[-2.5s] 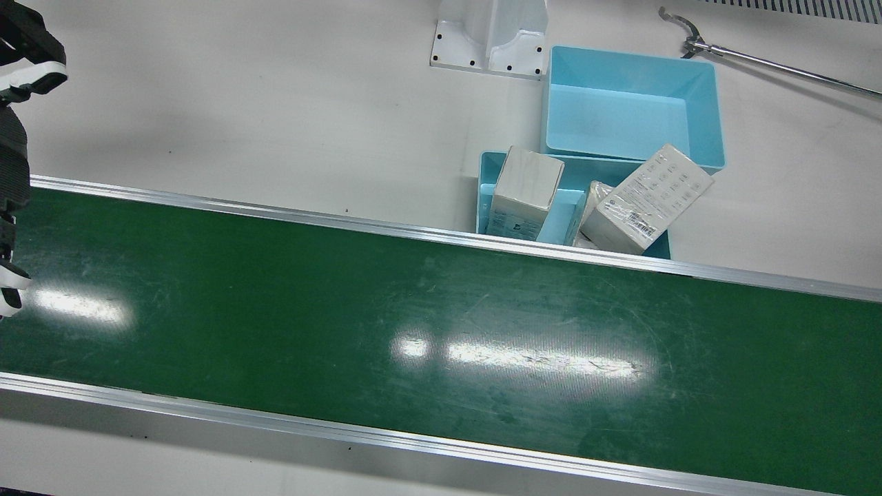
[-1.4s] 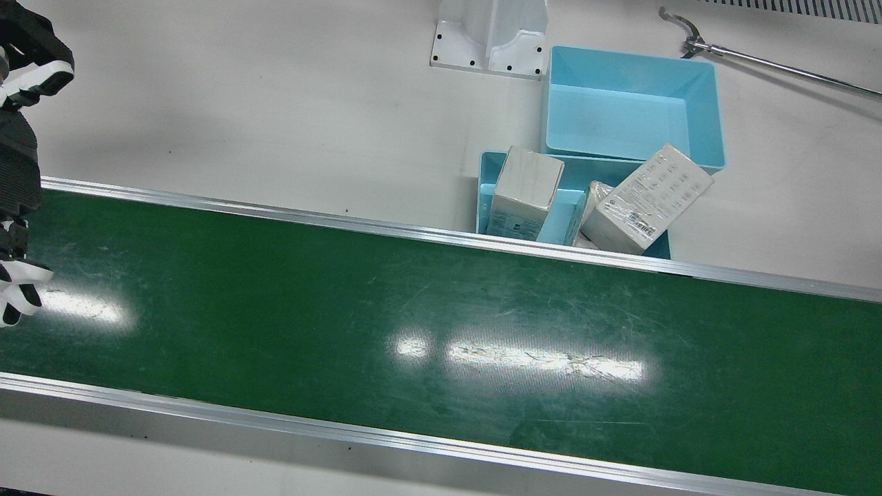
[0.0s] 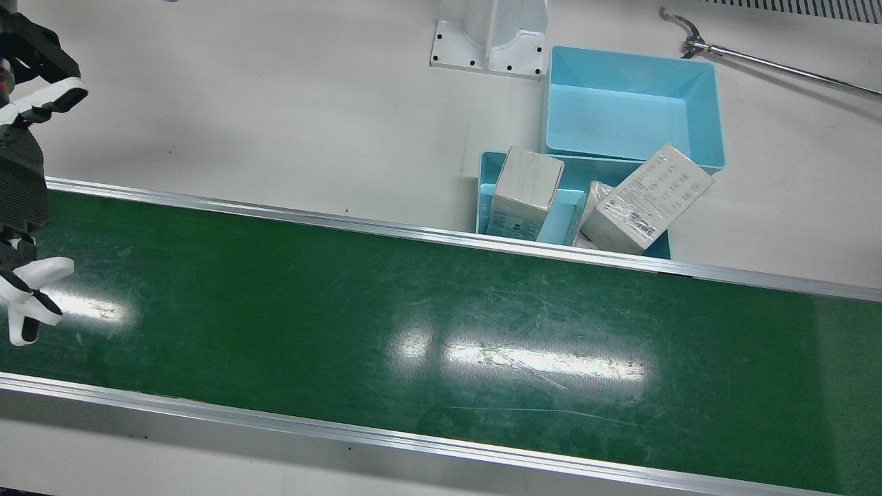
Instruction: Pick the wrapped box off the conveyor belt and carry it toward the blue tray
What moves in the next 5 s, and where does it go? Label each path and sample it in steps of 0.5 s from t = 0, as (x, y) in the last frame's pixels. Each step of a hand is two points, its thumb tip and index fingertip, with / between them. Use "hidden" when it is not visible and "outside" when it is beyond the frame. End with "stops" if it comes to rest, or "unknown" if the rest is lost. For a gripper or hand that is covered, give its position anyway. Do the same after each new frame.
plastic-wrapped white box: hidden hidden (879, 373) (874, 374) (864, 376) (854, 377) (841, 369) (826, 363) (807, 358) (779, 352) (744, 347)
five-fingered robot hand: (85, 91)/(61, 320) (62, 86)/(44, 315) (39, 82)/(27, 311) (34, 84)/(26, 309) (45, 92)/(38, 310) (59, 99)/(51, 312) (127, 94)/(98, 325) (126, 97)/(100, 329) (122, 98)/(95, 331) (116, 98)/(83, 331) (130, 109)/(103, 335)

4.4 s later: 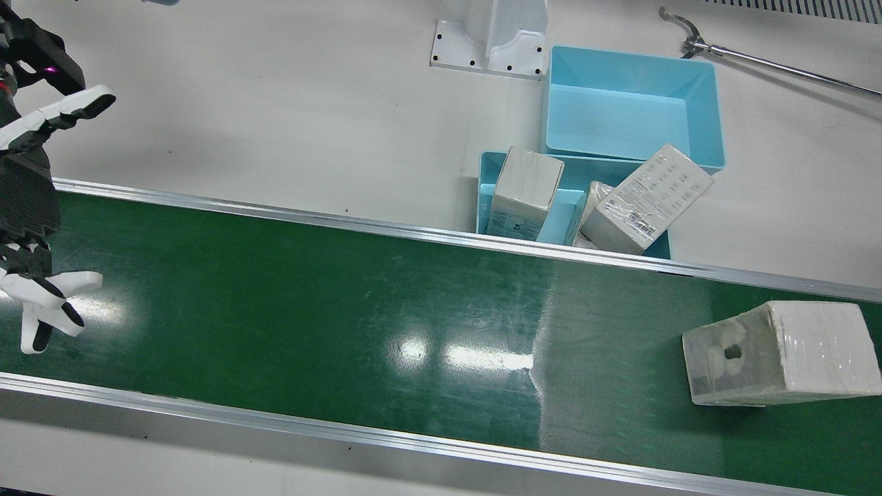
plastic-wrapped white box: (783, 353) (748, 348) (712, 343) (677, 338) (640, 333) (604, 327) (568, 323) (531, 318) (494, 312) (455, 307) (416, 302)
five-fingered robot hand: (114, 96)/(81, 331) (129, 108)/(101, 335) (143, 119)/(120, 339) (160, 132)/(141, 343) (203, 152)/(175, 346) (226, 164)/(194, 354) (226, 167)/(194, 371) (233, 177)/(197, 379) (238, 188)/(197, 382) (232, 190)/(187, 384) (225, 192)/(178, 385)

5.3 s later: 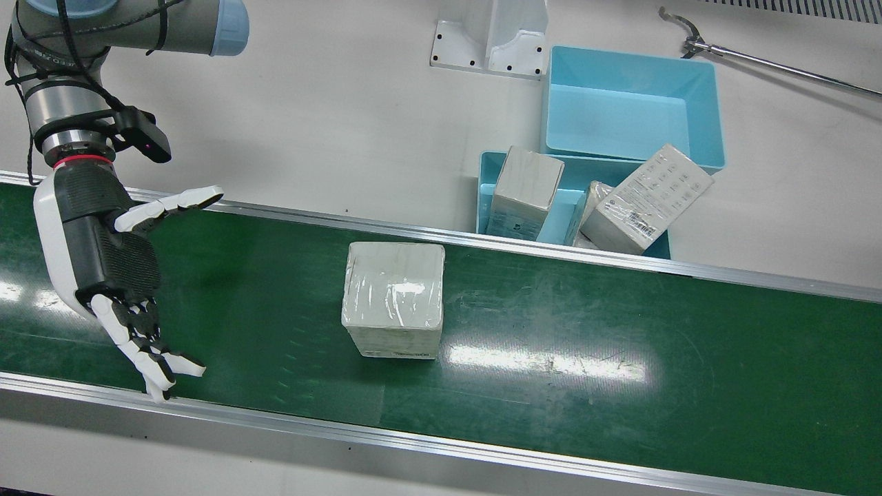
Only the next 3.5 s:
plastic-wrapped white box: (394, 299) (358, 295) (322, 290) (311, 260) (322, 205) (356, 162) (461, 155) (566, 148)
five-fingered robot hand: (222, 193)/(172, 386) (257, 203)/(214, 388) (293, 213)/(256, 390) (316, 192)/(279, 363) (328, 143)/(286, 308) (360, 101)/(321, 259) (459, 80)/(446, 228) (558, 59)/(571, 198)

